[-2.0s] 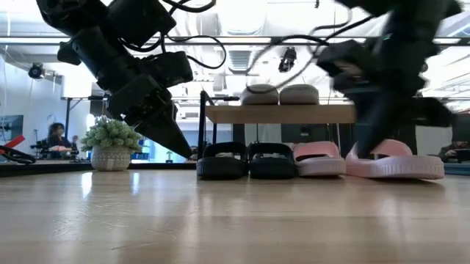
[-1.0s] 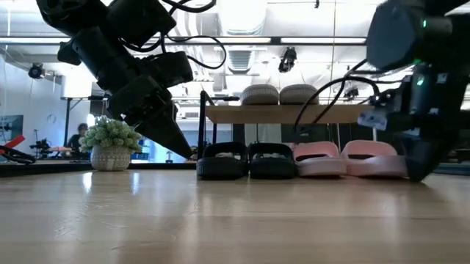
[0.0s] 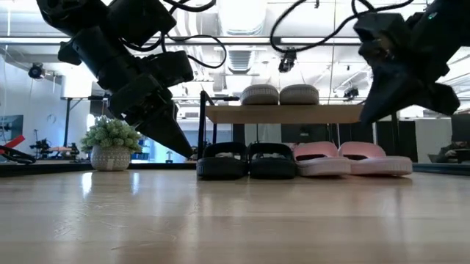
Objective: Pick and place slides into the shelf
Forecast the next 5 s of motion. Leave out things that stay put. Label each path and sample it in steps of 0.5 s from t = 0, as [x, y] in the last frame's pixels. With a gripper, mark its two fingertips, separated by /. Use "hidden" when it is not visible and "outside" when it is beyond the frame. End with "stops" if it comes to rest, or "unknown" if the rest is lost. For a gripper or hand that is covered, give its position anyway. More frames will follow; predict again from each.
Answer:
robot's left gripper: [190, 154]/[190, 154] [194, 151]/[194, 151] [194, 151]/[194, 151] [204, 161]/[204, 161] [221, 168]/[221, 168] [227, 155]/[227, 155] [200, 146]/[200, 146] [183, 147]/[183, 147] [184, 146]/[184, 146] [196, 150]/[196, 150] [208, 154]/[208, 154]
robot's right gripper: [363, 124]/[363, 124] [332, 160]/[332, 160] [321, 158]/[321, 158] [307, 133]/[307, 134] [304, 130]/[304, 130] [306, 131]/[306, 131] [288, 152]/[288, 153] [269, 169]/[269, 169] [259, 158]/[260, 158] [249, 111]/[249, 112] [339, 140]/[339, 140]

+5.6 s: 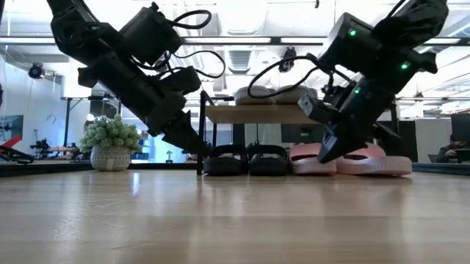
pink slide sandal: [372, 159] [372, 159] [372, 159] [368, 159] [356, 158] stops
light grey slide sandal: [253, 95] [253, 95] [253, 95] [253, 95] [253, 95] [253, 95] [253, 95] [254, 95] [260, 96] [265, 96] [269, 96]
light grey slide sandal: [295, 96] [295, 96] [295, 96] [295, 96] [295, 96] [295, 96] [295, 96] [296, 96] [300, 96] [304, 97] [307, 97]
robot's left gripper: [207, 154]/[207, 154] [207, 154]/[207, 154] [207, 154]/[207, 154] [207, 154]/[207, 154] [207, 154]/[207, 154] [207, 155]/[207, 155] [236, 56]/[236, 56] [230, 92]/[230, 92] [240, 106]/[240, 106] [248, 105]/[248, 105] [248, 99]/[248, 99]
robot's right gripper: [320, 162]/[321, 162] [314, 150]/[314, 150] [390, 151]/[391, 151] [402, 169]/[402, 170] [378, 167]/[378, 167] [362, 155]/[362, 155] [321, 80]/[321, 80] [325, 61]/[325, 61] [332, 68]/[332, 68] [337, 77]/[337, 77] [335, 91]/[335, 91]

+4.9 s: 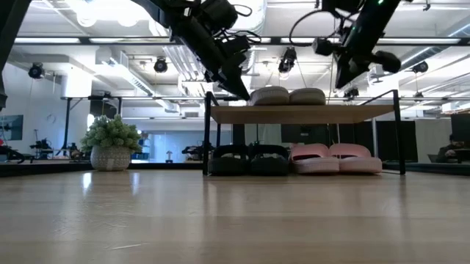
robot's left gripper: [249, 100]/[249, 100] [239, 105]/[239, 105] [237, 105]/[237, 105] [238, 104]/[238, 104] [242, 99]/[242, 99] [248, 101]/[248, 101] [246, 102]/[246, 102] [224, 95]/[224, 95] [219, 96]/[219, 96] stops
robot's right gripper: [338, 88]/[338, 88] [328, 106]/[328, 107] [322, 110]/[322, 110] [326, 109]/[326, 109] [331, 94]/[331, 94] [324, 97]/[324, 98] [322, 96]/[322, 97] [306, 65]/[309, 66] [306, 86]/[309, 81] [301, 95]/[303, 88] [307, 100]/[307, 98]

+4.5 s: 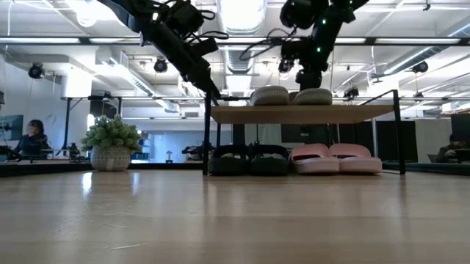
robot's right gripper: [301, 95]/[303, 88] [307, 100]/[307, 98] [310, 98]/[310, 98] [307, 98]/[307, 97] [305, 98]/[306, 96] [305, 99]/[307, 95] [309, 93]/[312, 91] [313, 91]/[317, 91] [315, 81]/[319, 81] [329, 71]/[335, 72] [359, 85]/[359, 85]

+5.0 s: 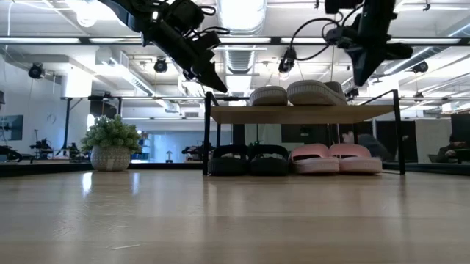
robot's left gripper: [227, 90]/[227, 90] [226, 91]/[226, 91] [226, 91]/[226, 91] [228, 98]/[228, 98] [257, 81]/[257, 81] [267, 85]/[267, 85] [270, 95]/[270, 95] [271, 93]/[271, 93] [266, 59]/[266, 59] [231, 31]/[231, 31] [173, 23]/[173, 23]
robot's right gripper: [359, 85]/[359, 85] [336, 101]/[336, 101] [345, 98]/[345, 98] [341, 80]/[341, 80] [344, 82]/[344, 82] [325, 85]/[326, 85] [324, 90]/[324, 90] [316, 88]/[316, 88] [324, 72]/[325, 73] [349, 36]/[349, 36] [383, 52]/[383, 53]

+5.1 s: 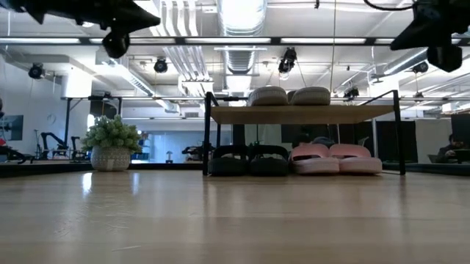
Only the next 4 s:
robot's left gripper: [164, 21]/[164, 21] [143, 37]/[143, 37] [129, 54]/[129, 54] [129, 58]/[129, 58] [128, 73]/[128, 73] stops
robot's right gripper: [390, 51]/[390, 52] [399, 23]/[399, 23] [385, 36]/[384, 37] [378, 58]/[378, 58] [373, 64]/[373, 65] stops

